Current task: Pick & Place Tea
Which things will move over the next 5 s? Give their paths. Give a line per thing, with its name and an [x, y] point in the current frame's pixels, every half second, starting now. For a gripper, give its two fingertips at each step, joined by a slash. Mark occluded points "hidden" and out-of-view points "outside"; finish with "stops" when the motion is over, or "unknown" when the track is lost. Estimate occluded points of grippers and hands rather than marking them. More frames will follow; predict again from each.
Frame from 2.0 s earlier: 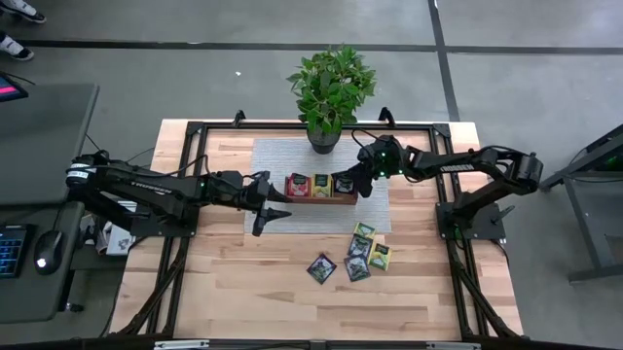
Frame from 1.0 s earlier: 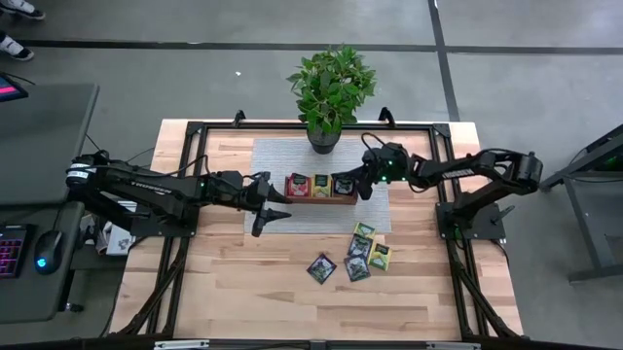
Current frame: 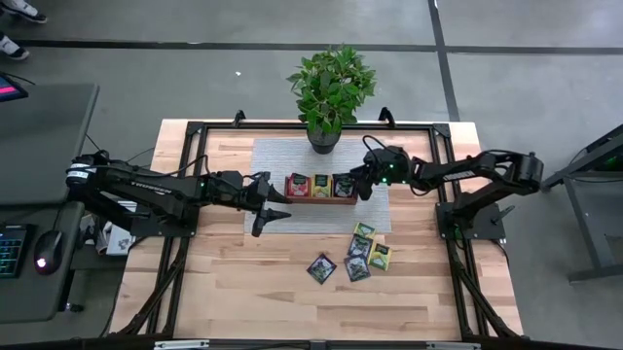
robot's left gripper: [293, 204]/[292, 216] [293, 204]/[292, 216] [293, 204]/[292, 216] [293, 205]/[291, 217] [292, 206]/[290, 218] [302, 219]/[301, 231] [301, 242]/[300, 253] [302, 250]/[302, 260] [313, 264]/[314, 276] [307, 263]/[309, 274] [306, 263]/[308, 274]
robot's right gripper: [347, 174]/[349, 171] [356, 172]/[357, 170] [362, 186]/[362, 186] [371, 209]/[371, 209] [367, 248]/[367, 248] [368, 258]/[368, 258] [356, 269]/[356, 269] [340, 272]/[340, 272] [336, 269]/[336, 269] [329, 266]/[329, 266] [331, 268]/[331, 268]

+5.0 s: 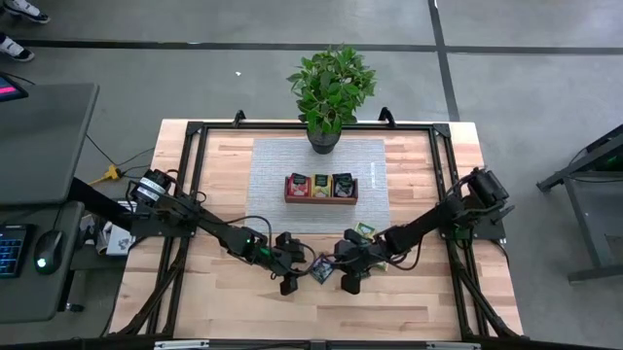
black tea bag: [321, 269] [320, 270] [317, 274] [317, 276] [318, 277] [318, 278] [320, 274] [331, 261] [339, 253] stops
robot's left gripper: [306, 263]/[308, 274] [305, 263]/[307, 274] [303, 268]/[307, 277] [305, 276]/[309, 283] [309, 280]/[310, 283] [310, 281]/[310, 281] [306, 280]/[306, 280] [309, 261]/[308, 261] [312, 255]/[312, 255] [313, 255]/[313, 255] [308, 249]/[308, 249]
robot's right gripper: [331, 268]/[331, 268] [332, 270]/[332, 270] [333, 271]/[333, 271] [332, 270]/[332, 270] [331, 270]/[331, 270] [330, 272]/[330, 272] [329, 270]/[329, 268] [325, 266]/[325, 257] [324, 268]/[324, 257] [327, 263]/[327, 259] [326, 255]/[326, 255]

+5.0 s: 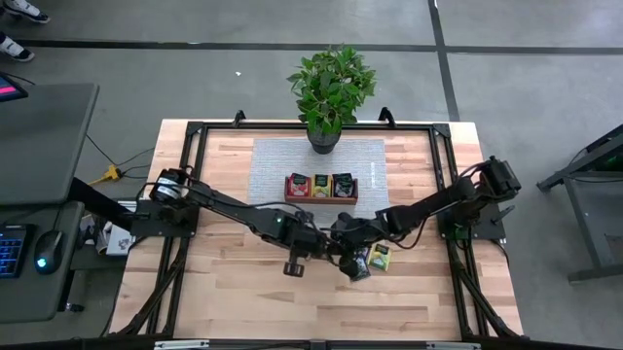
black tea bag: [336, 250] [323, 252] [337, 216] [351, 196] [349, 189] [343, 186] [336, 182] [334, 182] [342, 193] [346, 192] [345, 187]
robot's left gripper: [308, 249]/[308, 249] [289, 228]/[289, 228] [299, 220]/[299, 220] [331, 201]/[331, 202] [334, 186]/[333, 200] [337, 182]/[337, 196] [344, 183]/[344, 194] [344, 186]/[344, 187] [347, 200]/[347, 200] [347, 204]/[347, 204] [341, 191]/[341, 191]
robot's right gripper: [326, 255]/[326, 255] [327, 252]/[327, 252] [346, 220]/[346, 220] [365, 201]/[365, 201] [360, 193]/[360, 193] [356, 188]/[356, 188] [345, 191]/[345, 191] [345, 188]/[345, 187] [358, 190]/[358, 178] [373, 180]/[374, 166] [350, 195]/[351, 181]

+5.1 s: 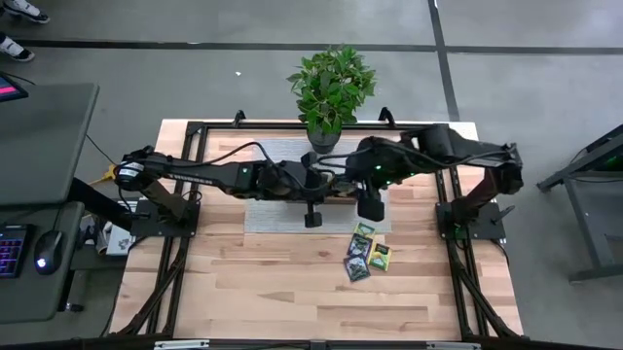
robot's left gripper: [340, 189]/[340, 189] [340, 191]/[340, 191] [339, 189]/[339, 195] [319, 180]/[320, 193] [290, 182]/[292, 194] [291, 194]/[290, 207] stops
robot's right gripper: [348, 197]/[349, 183] [347, 193]/[348, 183] [348, 186]/[348, 186] [356, 183]/[357, 183] [357, 187]/[357, 187] [352, 190]/[352, 190] [348, 184]/[348, 184] [348, 181]/[348, 181] [349, 182]/[349, 182] [348, 186]/[348, 186] [348, 188]/[348, 187]

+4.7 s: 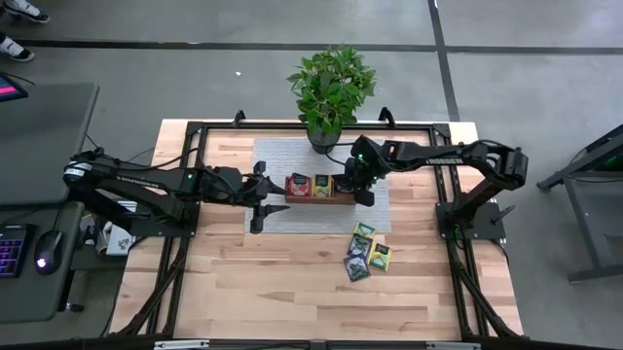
robot's left gripper: [290, 194]/[290, 206] [290, 195]/[290, 207] [290, 196]/[290, 209] [290, 196]/[289, 209] [297, 203]/[296, 216] [312, 226]/[310, 238] [319, 237]/[317, 248] [326, 247]/[325, 257] [339, 251]/[336, 262] [349, 233]/[347, 245] [361, 240]/[359, 251]
robot's right gripper: [349, 186]/[349, 186] [347, 190]/[347, 184] [346, 191]/[347, 179] [355, 184]/[357, 172] [365, 219]/[365, 206] [368, 245]/[367, 230] [367, 268]/[371, 254] [361, 265]/[371, 258] [381, 270]/[392, 262] [384, 269]/[390, 264] [389, 268]/[389, 268]

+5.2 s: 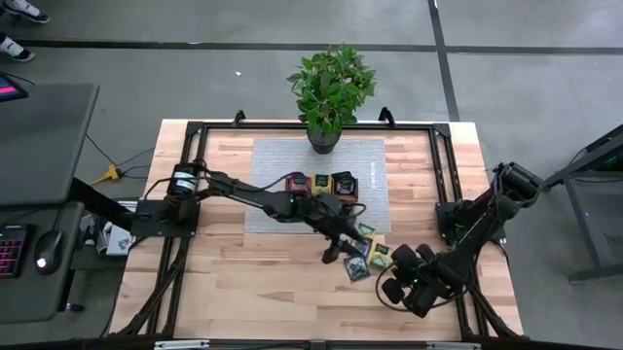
robot's left gripper: [364, 244]/[361, 255] [368, 250]/[365, 261] [379, 257]/[376, 268] [381, 256]/[377, 267] [381, 252]/[379, 260] [378, 263]/[378, 263] [375, 264]/[375, 264] [382, 257]/[382, 257] stops
robot's right gripper: [392, 269]/[392, 269] [396, 259]/[396, 259] [398, 229]/[398, 229] [397, 223]/[397, 223] stops

